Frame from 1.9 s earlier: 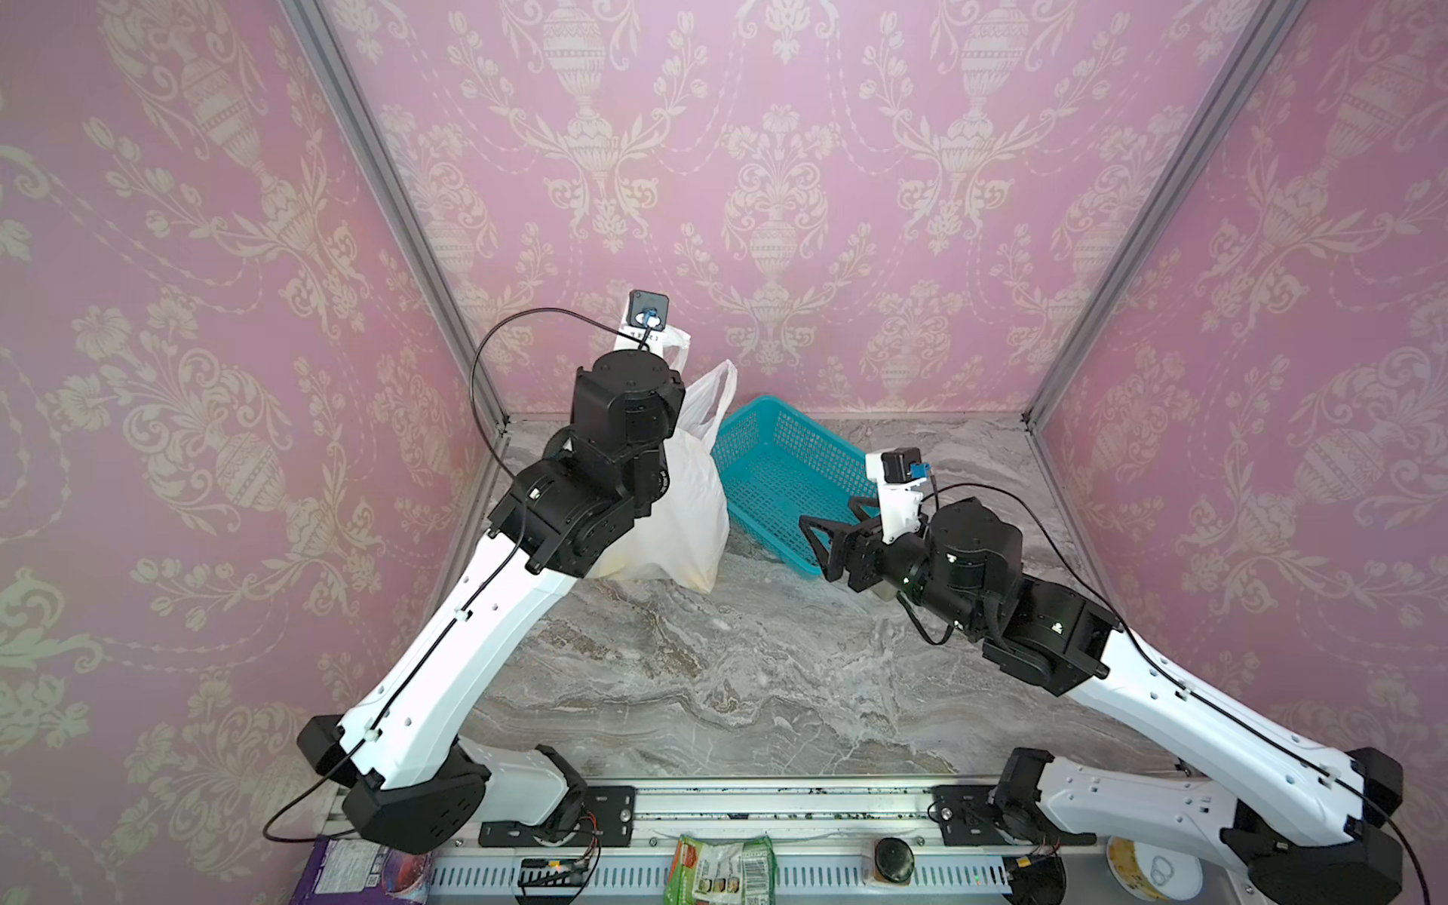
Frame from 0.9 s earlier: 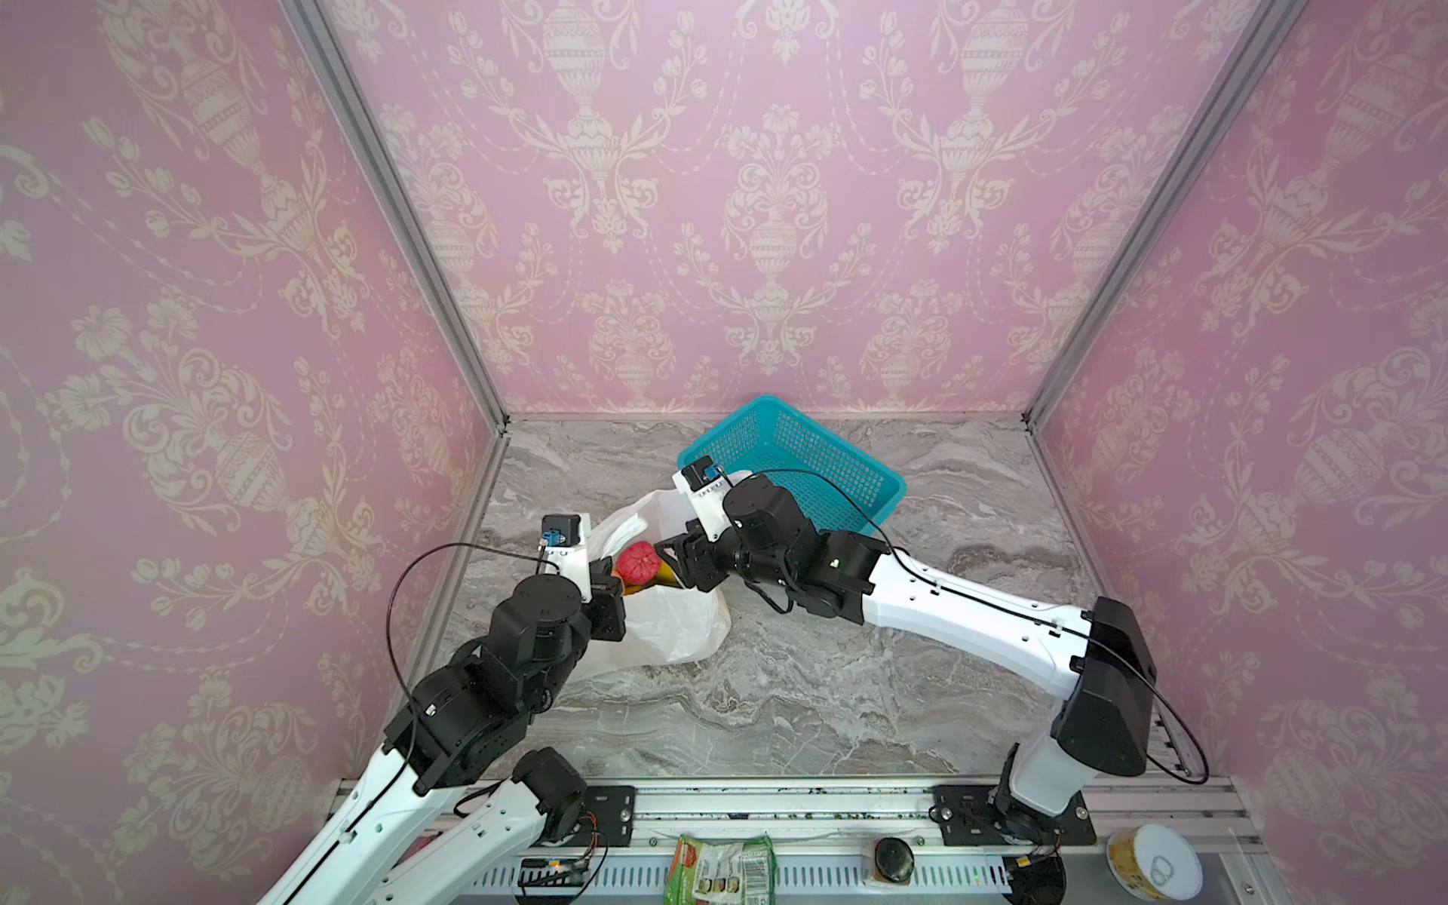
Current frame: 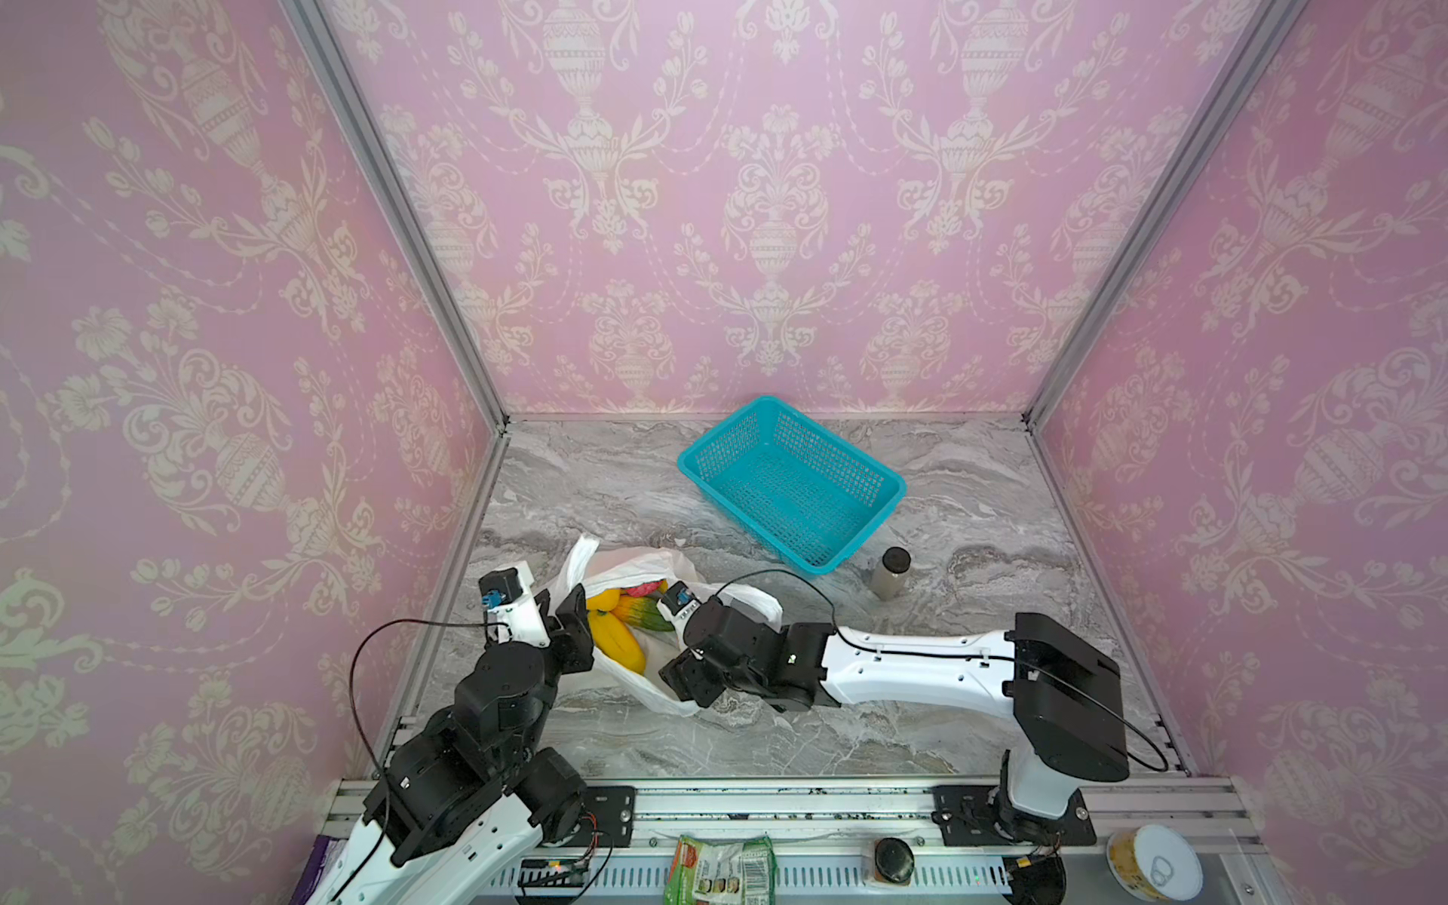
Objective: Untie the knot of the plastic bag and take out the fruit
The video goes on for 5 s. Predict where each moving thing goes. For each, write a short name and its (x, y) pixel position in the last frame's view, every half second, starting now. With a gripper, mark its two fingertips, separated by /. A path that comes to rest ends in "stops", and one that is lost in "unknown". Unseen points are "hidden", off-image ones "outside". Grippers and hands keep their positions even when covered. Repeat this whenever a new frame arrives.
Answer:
long yellow mango: (615, 638) hidden hidden hidden hidden (669, 638) (656, 638) hidden (636, 624) hidden hidden
robot's left gripper: (550, 593)/(582, 588) (503, 612)/(571, 587) (563, 593)/(564, 592) (618, 567)/(618, 567) (598, 623)/(599, 622) (591, 618)/(592, 618) (588, 620)/(589, 620) (587, 620)/(588, 620) (563, 590)/(564, 590) (622, 610)/(623, 611) (641, 612)/(641, 612)
robot's right gripper: (662, 672)/(696, 640) (617, 721)/(662, 669) (615, 710)/(663, 667) (630, 623)/(681, 599) (691, 670)/(743, 643) (672, 678)/(706, 652) (650, 739)/(694, 691) (629, 647)/(677, 611) (631, 647)/(667, 617) (634, 627)/(658, 609) (644, 542)/(665, 532)

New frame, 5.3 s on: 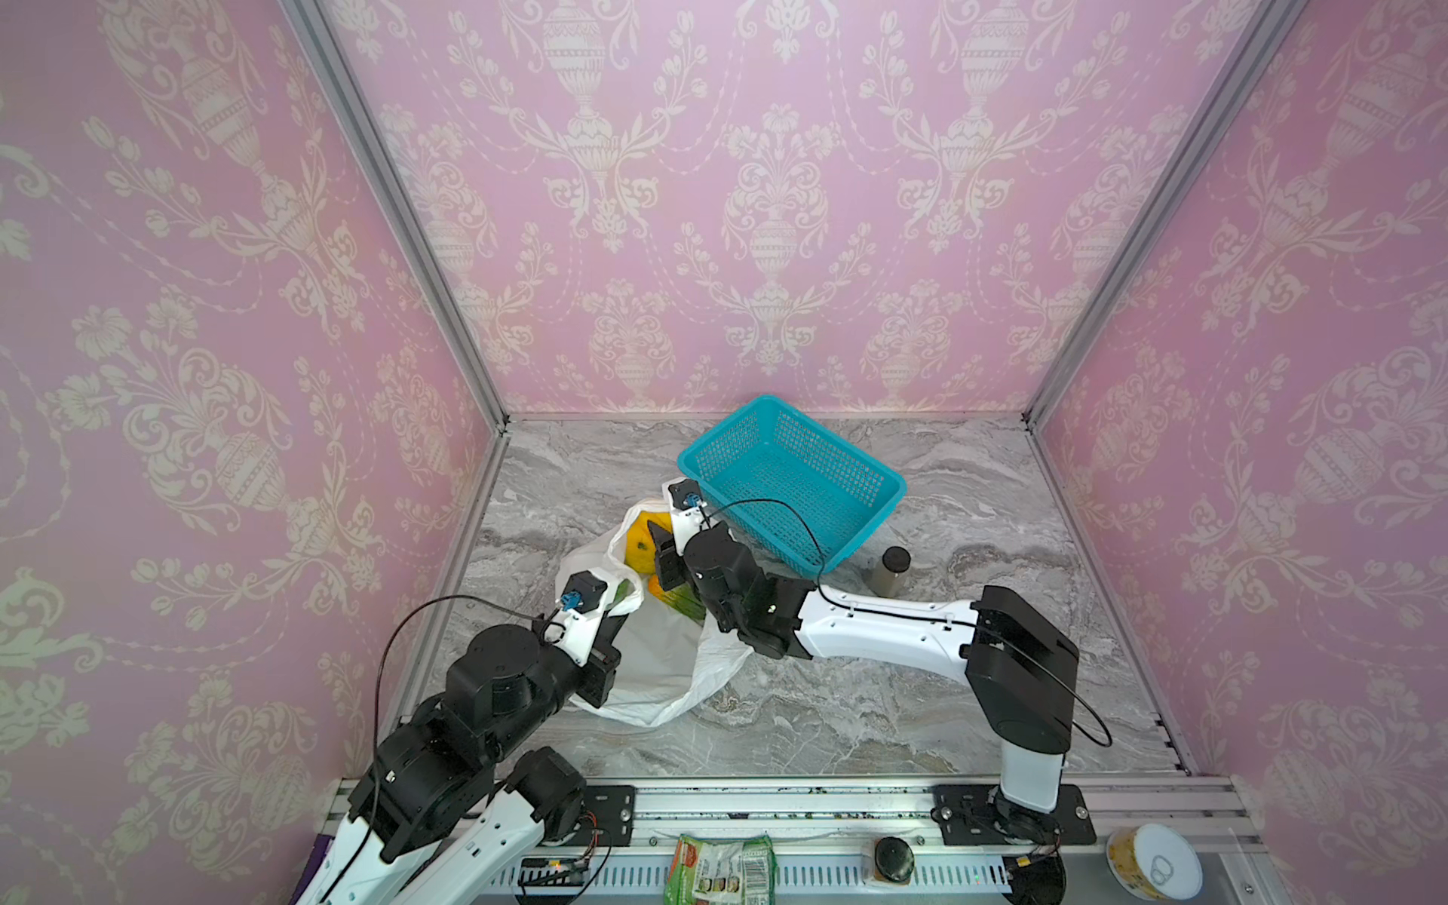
long yellow mango: (647, 545) (667, 577) (783, 498) (796, 513) (809, 527) stops
round yellow fruit: hidden hidden hidden hidden hidden (642, 581) (640, 594) (643, 643) stops
robot's right gripper: (651, 523)/(671, 515) (663, 570)/(678, 557) (783, 505)/(800, 493) (831, 488)/(847, 488) (825, 510)/(845, 510) (807, 528)/(831, 527) (799, 529)/(830, 528) (740, 555)/(770, 528) (641, 683)/(658, 645) (637, 658)/(662, 627) (637, 694)/(677, 647)

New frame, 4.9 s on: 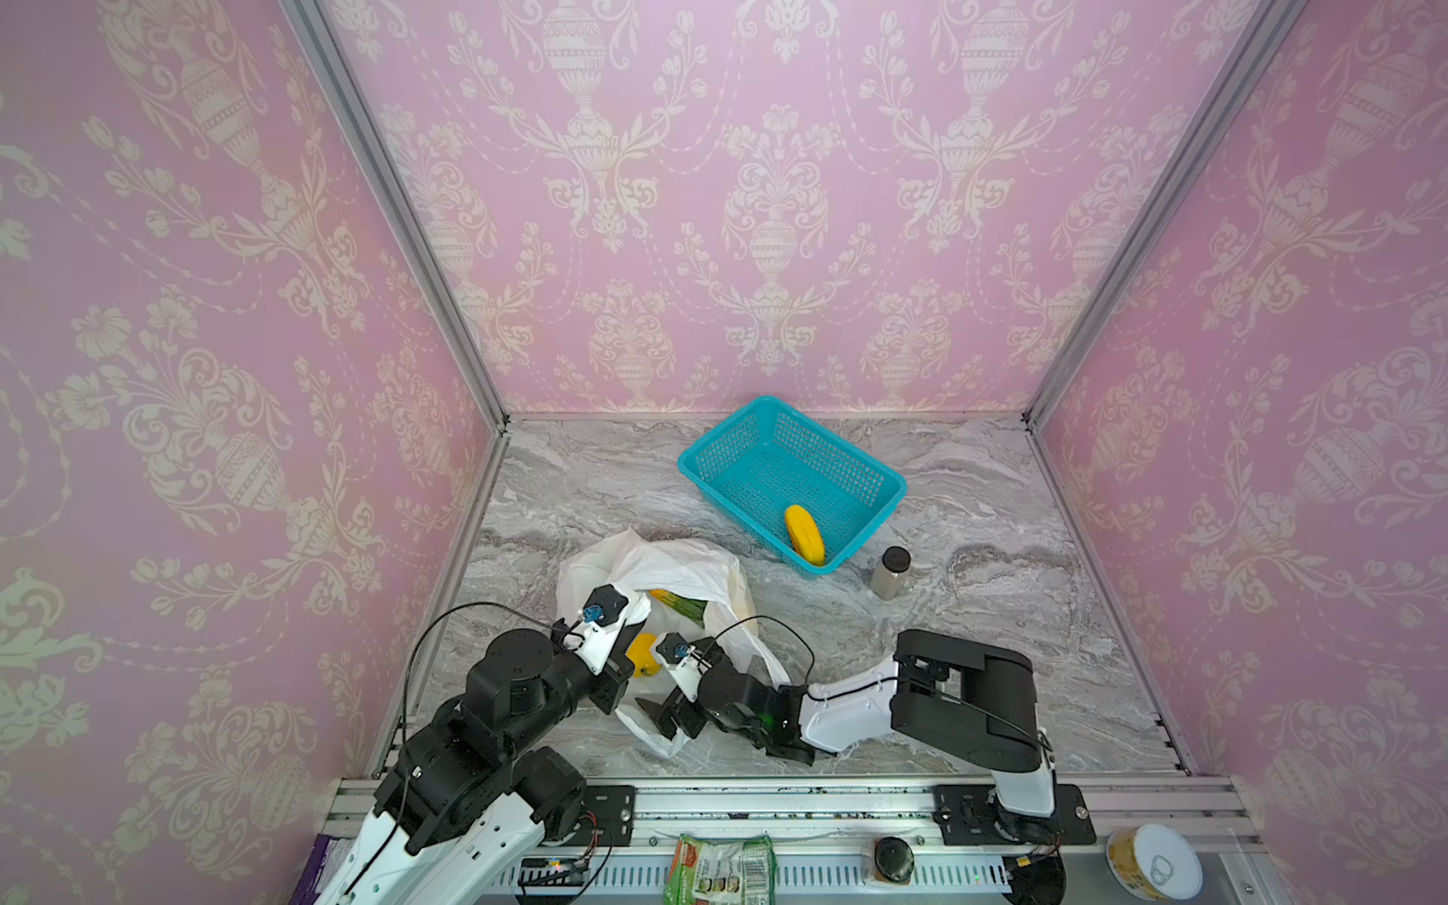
round yellow fruit: (645, 652) (640, 647) hidden (663, 638) hidden (649, 633) (699, 615) (821, 516) hidden hidden hidden
robot's right gripper: (639, 698)/(678, 649) (625, 654)/(672, 612) (601, 639)/(650, 601) (633, 655)/(679, 619) (625, 643)/(671, 610) (636, 639)/(665, 616) (672, 619)/(700, 594) (794, 509)/(826, 501) (793, 505)/(821, 505) (790, 505)/(833, 505) (817, 499)/(869, 497)

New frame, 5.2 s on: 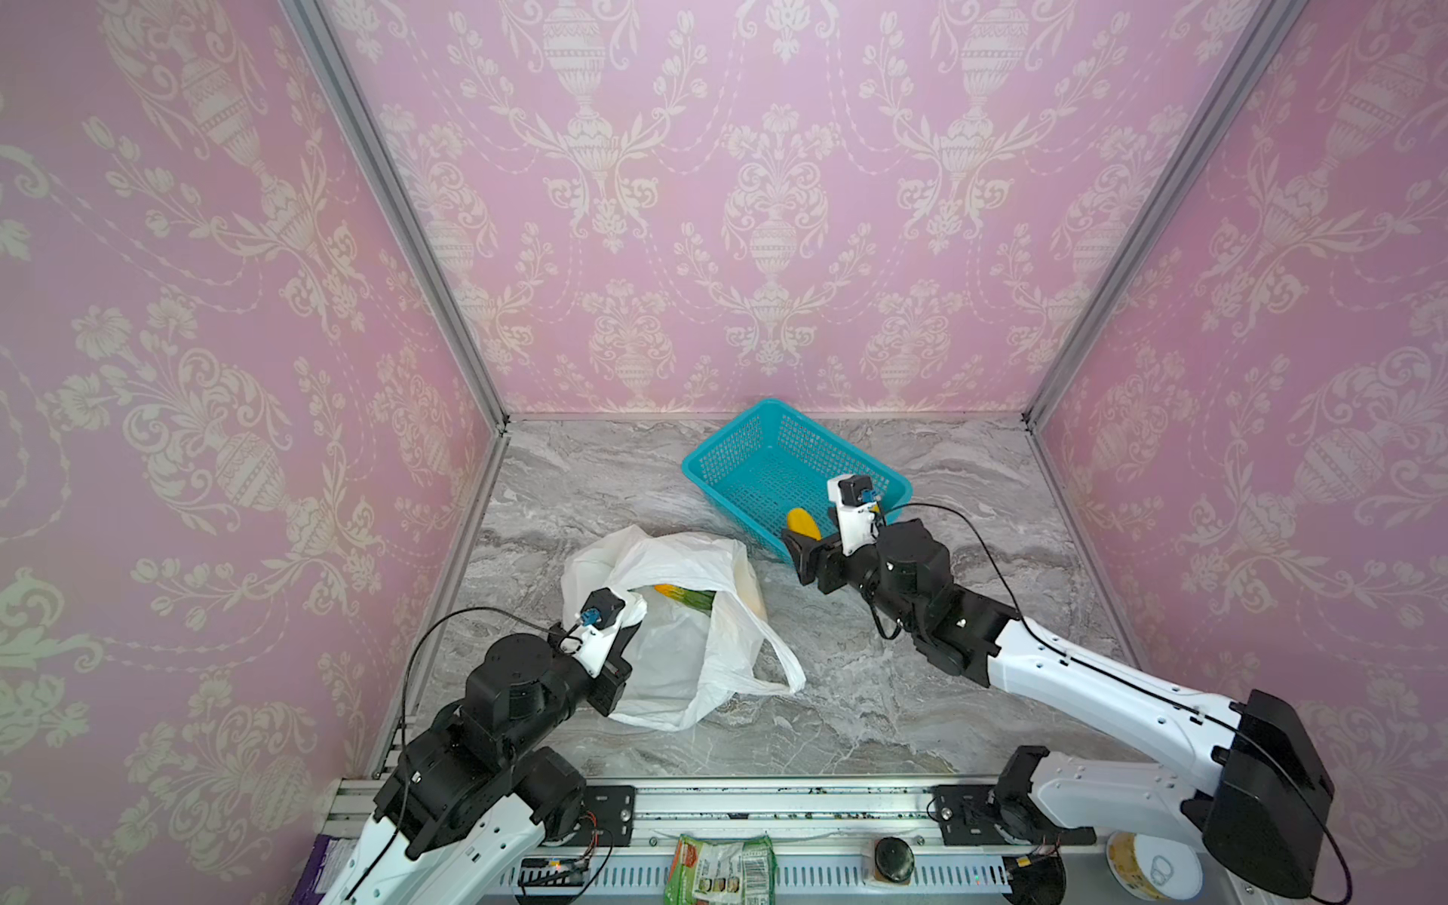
orange and green papaya: (685, 597) (685, 597) (685, 597) hidden hidden hidden (681, 604) (755, 573) (889, 491) (847, 492) (833, 506)
robot's right gripper: (783, 531)/(826, 513) (672, 653)/(686, 627) (663, 621)/(680, 598) (681, 597)/(699, 572) (683, 593)/(705, 562) (689, 599)/(704, 578) (680, 612)/(695, 589) (747, 586)/(765, 565) (871, 503)/(892, 507) (823, 500)/(841, 508) (814, 513)/(844, 525)

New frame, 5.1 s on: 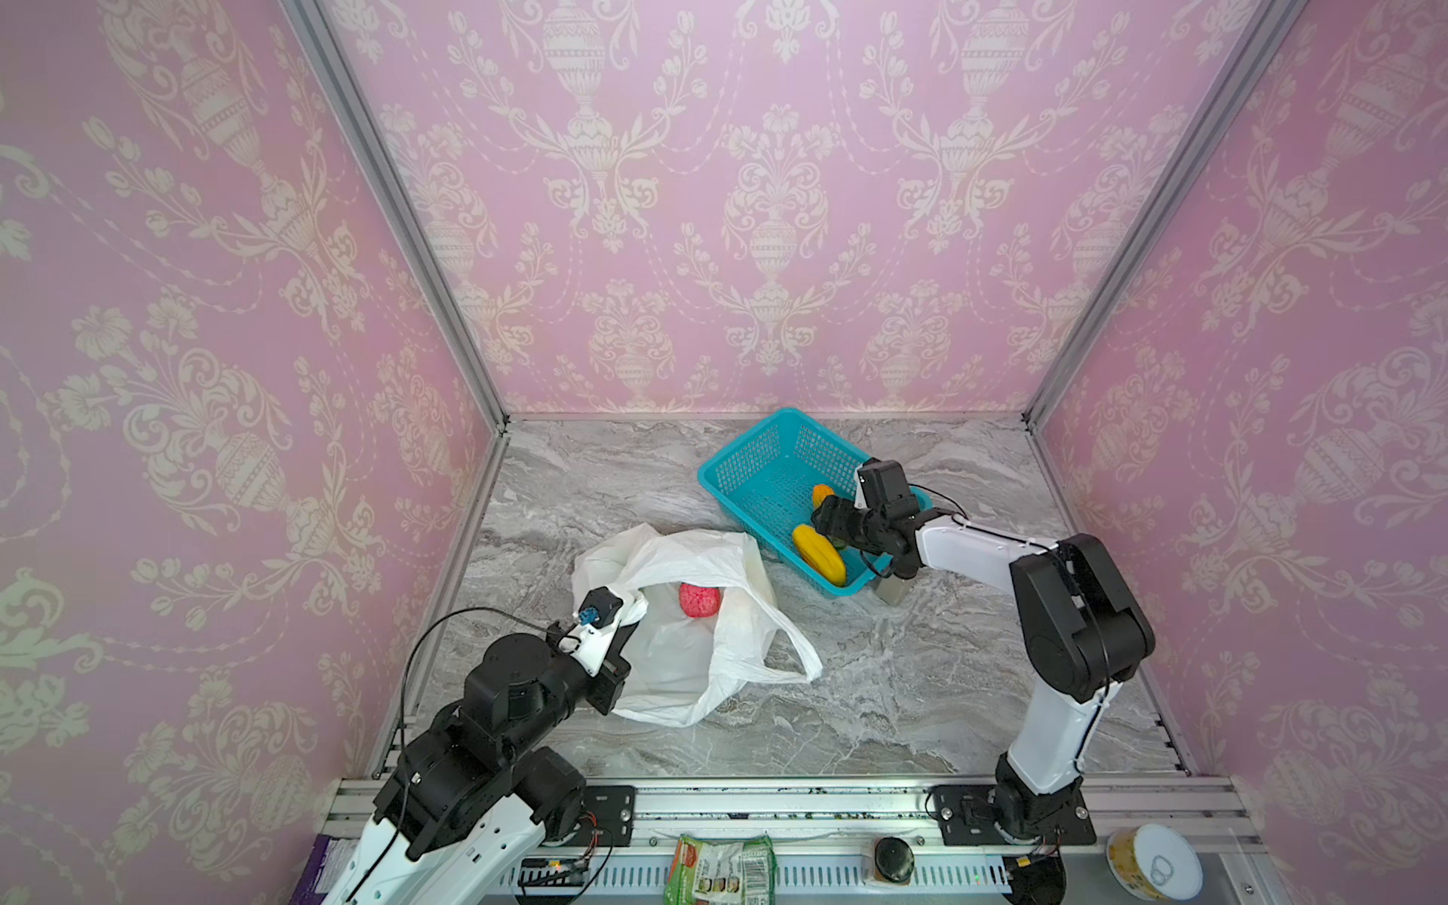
round red fruit: (699, 597) (699, 597) (699, 597) (699, 597) hidden hidden hidden (749, 595) (811, 556) hidden hidden
robot's right gripper: (814, 517)/(848, 529) (802, 517)/(844, 516) (736, 596)/(768, 557) (683, 624)/(704, 591) (674, 599)/(702, 570) (671, 601)/(708, 569) (685, 596)/(710, 575) (707, 597)/(734, 573) (777, 562)/(808, 544) (858, 495)/(889, 499) (824, 487)/(853, 488)

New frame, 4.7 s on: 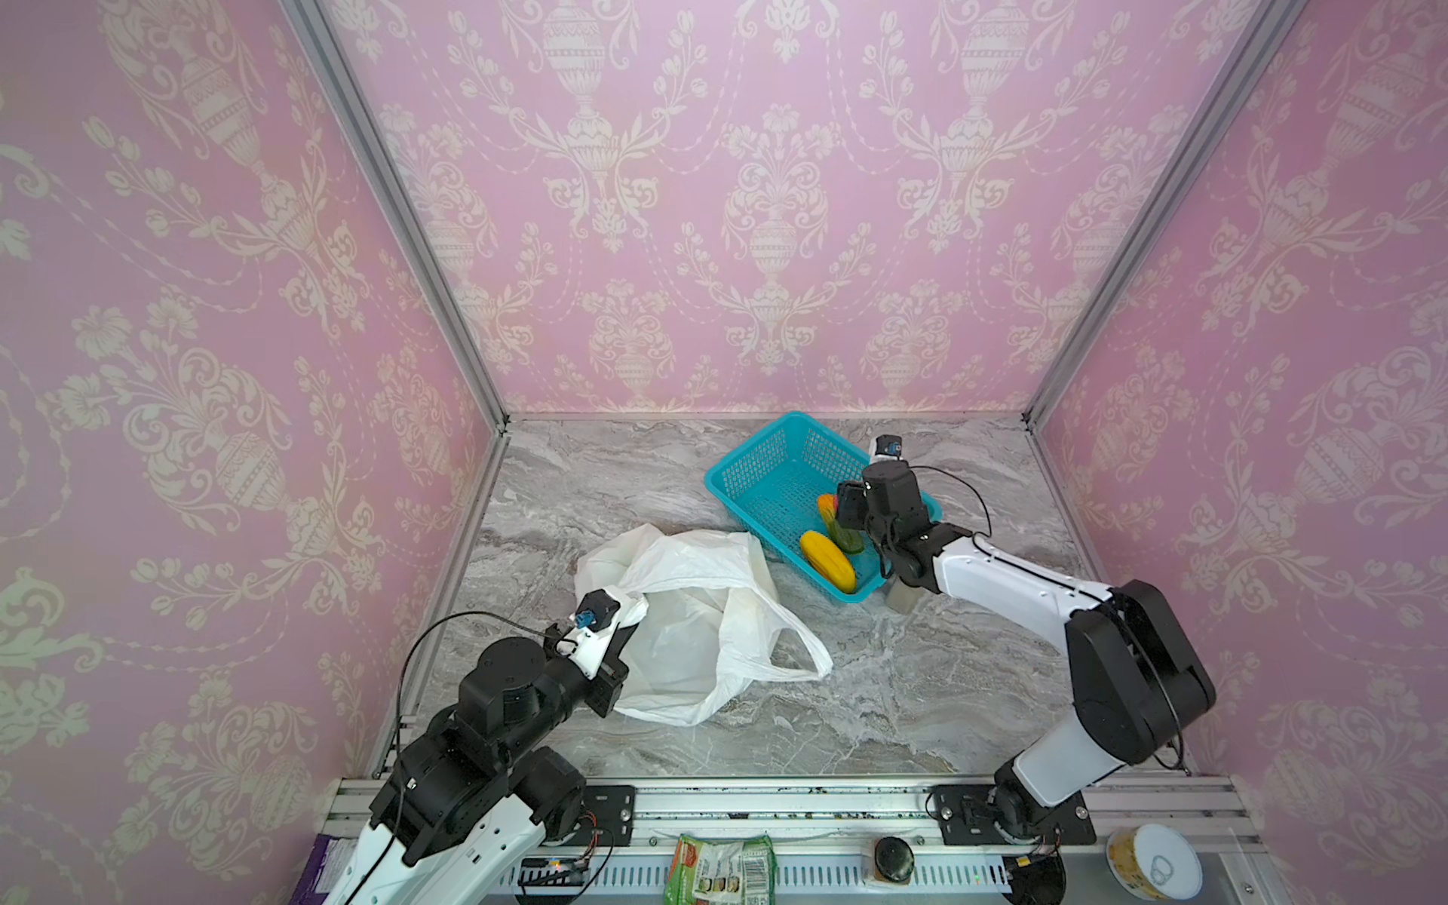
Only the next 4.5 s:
white plastic bag: (685, 620) (685, 620) (685, 620) (685, 620) (685, 620) (685, 620) (684, 624) (670, 633) stops
robot's right gripper: (841, 488)/(871, 491) (823, 479)/(851, 478) (818, 493)/(867, 491) (846, 463)/(900, 476) (826, 482)/(874, 482) (694, 616)/(714, 583) (651, 664)/(662, 645) (602, 702)/(621, 660) (601, 702)/(634, 645) (637, 644)/(677, 604)

